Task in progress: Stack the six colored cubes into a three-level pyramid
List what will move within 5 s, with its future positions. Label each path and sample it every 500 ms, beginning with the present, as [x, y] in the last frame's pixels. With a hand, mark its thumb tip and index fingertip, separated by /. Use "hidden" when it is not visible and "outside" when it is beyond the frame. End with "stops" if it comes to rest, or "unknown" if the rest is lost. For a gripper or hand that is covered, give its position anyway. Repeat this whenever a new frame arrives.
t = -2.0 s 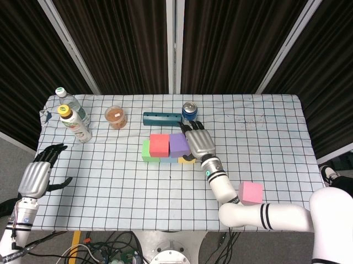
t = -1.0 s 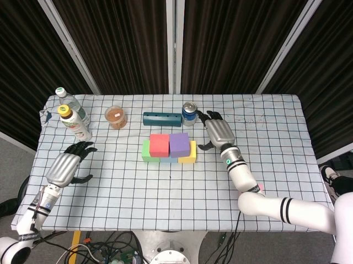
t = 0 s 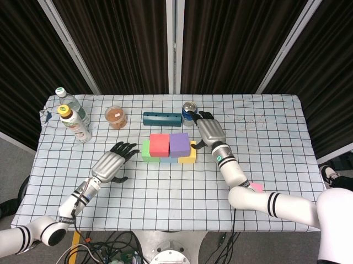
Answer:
left hand: [127, 178]/[139, 151] [132, 177]/[145, 150] [134, 177]/[147, 150] [135, 176]/[148, 149] [136, 174]/[149, 148] [135, 172]/[149, 146] [137, 170]/[150, 144] [135, 168]/[148, 142] [120, 168]/[129, 139] [97, 171]/[100, 140] [106, 178]/[112, 153]
right hand: [191, 145]/[188, 112] [189, 145]/[187, 113] [188, 146]/[186, 114] [188, 146]/[186, 114] [188, 146]/[186, 113] [191, 144]/[188, 112] [190, 145]/[187, 112] [191, 145]/[187, 113] [203, 151]/[199, 116] [229, 167]/[226, 131] [215, 161]/[211, 136]

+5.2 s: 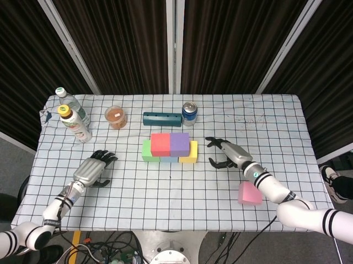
pink cube: [250, 193] [250, 193] [250, 193] [250, 193] [250, 193] [250, 193] [250, 193] [250, 193] [250, 190] [235, 175] [202, 151]
left hand: [110, 180]/[117, 158] [119, 178]/[128, 156] [123, 177]/[132, 155] [123, 176]/[132, 155] [113, 175]/[121, 152] [94, 173]/[99, 148] [87, 176]/[91, 148] [88, 176]/[90, 148] [84, 172]/[84, 145] [76, 169]/[73, 142] [72, 173]/[69, 146]
right hand: [209, 158]/[205, 139] [206, 159]/[202, 141] [198, 160]/[195, 142] [196, 160]/[193, 142] [208, 164]/[206, 140] [236, 178]/[237, 143] [253, 199]/[256, 161] [253, 206]/[252, 170] [251, 202]/[246, 168] [236, 186]/[229, 151] [203, 161]/[191, 124]

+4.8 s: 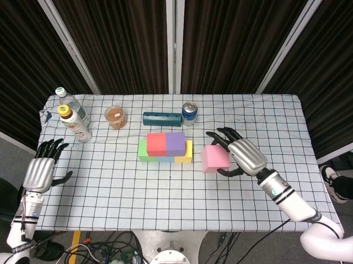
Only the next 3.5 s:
pink cube: [216, 159] [183, 144] [166, 137] stops
left hand: [72, 172]/[68, 145] [73, 174]/[70, 147] [73, 176]/[71, 149] [73, 176]/[71, 149] [74, 176]/[71, 149] [72, 176]/[70, 149] [59, 176]/[54, 149] [44, 176]/[33, 150]
right hand: [217, 170]/[206, 133] [184, 153]/[170, 117] [166, 146]/[151, 111] [165, 144]/[152, 110] [164, 145]/[151, 112] [166, 146]/[153, 113] [195, 152]/[188, 116] [234, 158]/[233, 120]

